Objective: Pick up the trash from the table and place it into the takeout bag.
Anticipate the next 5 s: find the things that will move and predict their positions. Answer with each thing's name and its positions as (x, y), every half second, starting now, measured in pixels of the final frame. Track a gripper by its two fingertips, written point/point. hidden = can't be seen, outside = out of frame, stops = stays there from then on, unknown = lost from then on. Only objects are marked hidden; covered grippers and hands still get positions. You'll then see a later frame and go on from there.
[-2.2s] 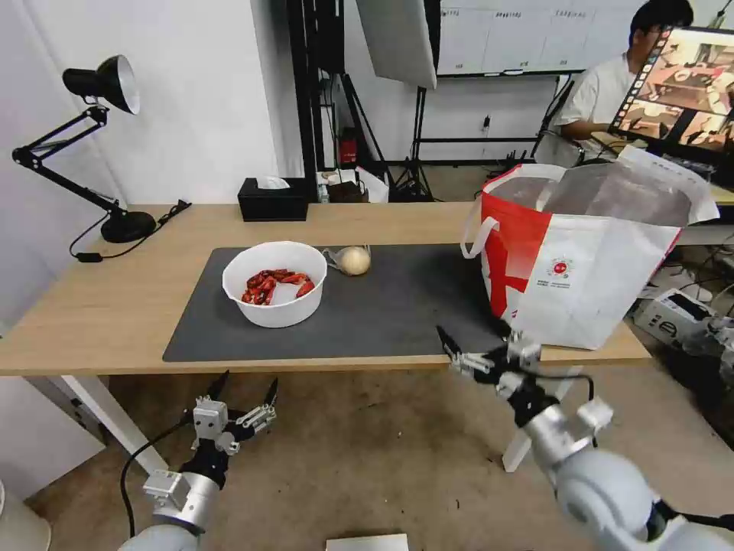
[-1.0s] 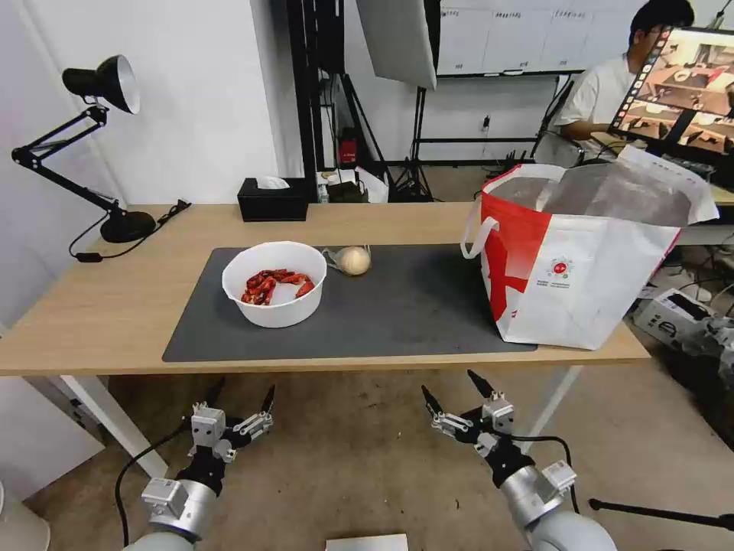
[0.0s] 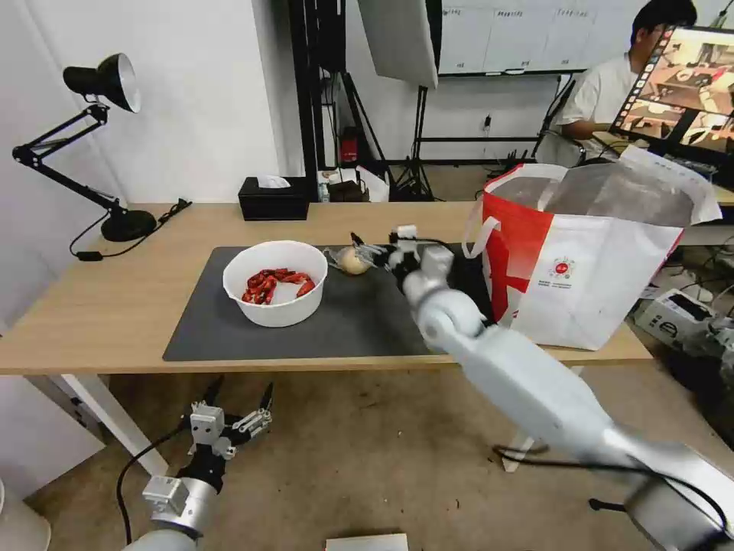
beige ball in clear plastic wrap: (353, 261) (353, 261) (353, 261) (351, 258) (352, 257) (354, 255) (393, 205) (475, 161) (547, 143) (564, 153) (577, 162)
robot's left gripper: (221, 379)/(272, 385) (221, 381)/(271, 386) (216, 377)/(267, 382) (215, 377)/(266, 381) (215, 374)/(266, 378) (216, 376)/(267, 380) (216, 377)/(267, 380) (223, 376)/(274, 381) (225, 376)/(276, 381) (231, 377)/(282, 383) (236, 375)/(286, 382)
robot's right gripper: (394, 233)/(353, 237) (384, 230)/(347, 235) (375, 244)/(340, 252) (369, 253)/(335, 263) (366, 261)/(350, 266) (363, 259)/(360, 260) (399, 210)/(395, 211) (483, 167)/(478, 168) (555, 148)/(550, 148) (575, 160)/(565, 161) (603, 166)/(555, 168)

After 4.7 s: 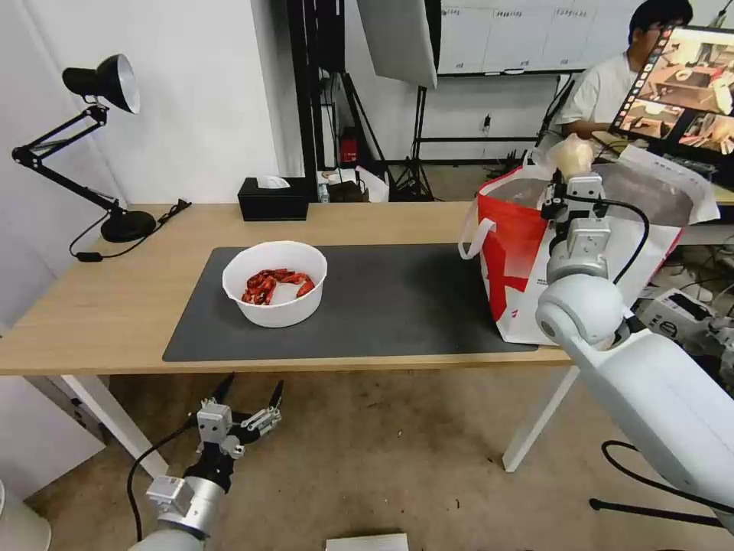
robot's left gripper: (232, 376)/(283, 382) (236, 375)/(286, 381) (237, 374)/(287, 380) (236, 372)/(287, 379) (236, 371)/(286, 377) (227, 373)/(278, 378) (227, 372)/(278, 378) (226, 375)/(277, 380) (226, 375)/(278, 381) (216, 349)/(268, 354) (183, 253)/(234, 259)
robot's right gripper: (585, 167)/(561, 168) (612, 165)/(550, 168) (613, 168)/(545, 171) (610, 163)/(541, 166) (528, 202)/(472, 205) (484, 300)/(439, 307) (484, 354)/(441, 363) (485, 367)/(439, 376) stops

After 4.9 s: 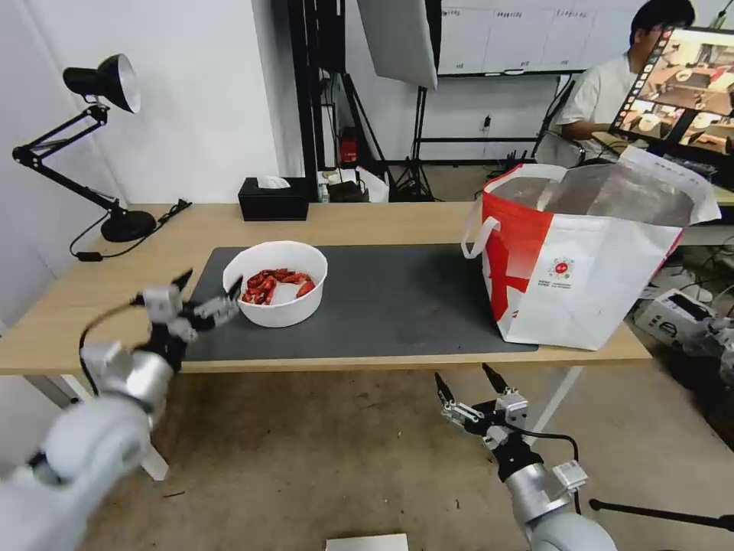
white bowl of crayfish shells: (275, 284) (275, 284) (275, 284) (275, 284) (275, 284) (277, 286) (279, 290) (296, 255) (306, 221) (334, 190) (391, 161)
robot's left gripper: (189, 266)/(241, 272) (189, 264)/(232, 261) (205, 279)/(242, 268) (217, 285)/(254, 274) (220, 290)/(256, 279) (234, 287)/(251, 283) (243, 285)/(243, 285) (256, 250)/(256, 250) (267, 198)/(267, 198) (276, 189)/(277, 189) (337, 160)/(337, 159)

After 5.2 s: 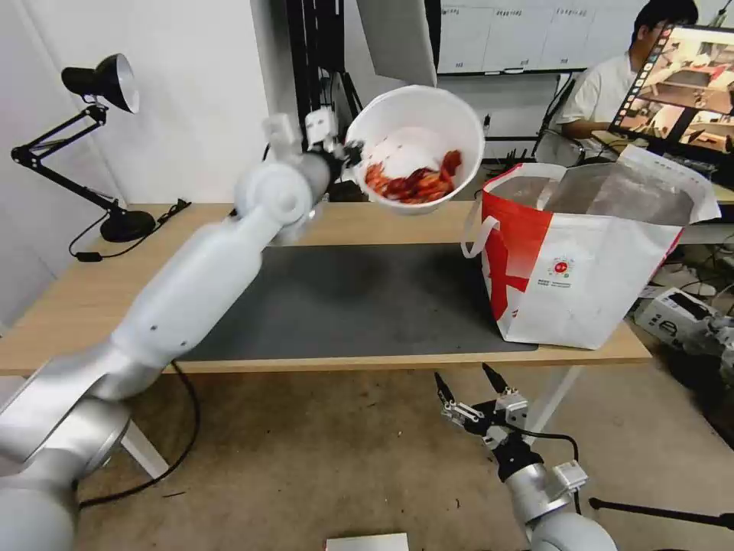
white bowl of crayfish shells: (414, 149) (484, 131) (539, 121) (537, 143) (546, 145) (555, 147) (568, 158) (585, 176) (601, 193) (586, 212) (571, 232)
robot's left gripper: (364, 141)/(364, 141) (433, 110)/(433, 110) (477, 112)/(477, 112) (476, 131)/(476, 131) (493, 119)/(494, 119) (493, 118)/(493, 118) (523, 124)/(524, 124) (546, 130)/(546, 130) (551, 160)/(551, 160) (550, 177)/(550, 177) (548, 187)/(549, 187)

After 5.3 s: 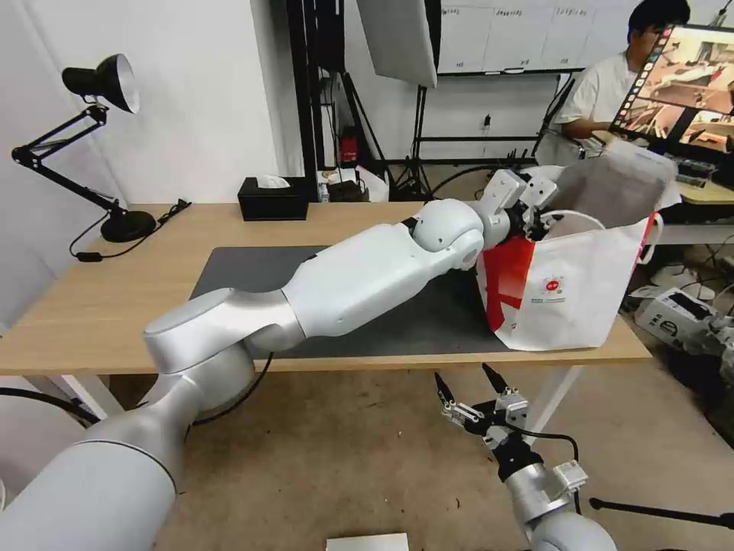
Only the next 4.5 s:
robot's left gripper: (552, 203)/(564, 212) (538, 189)/(575, 214) (533, 166)/(583, 193) (475, 127)/(529, 146) (385, 151)/(435, 164) (303, 199)/(350, 209) (223, 259)/(274, 267) (185, 318)/(239, 320) (181, 357)/(235, 358) (183, 369)/(236, 371)

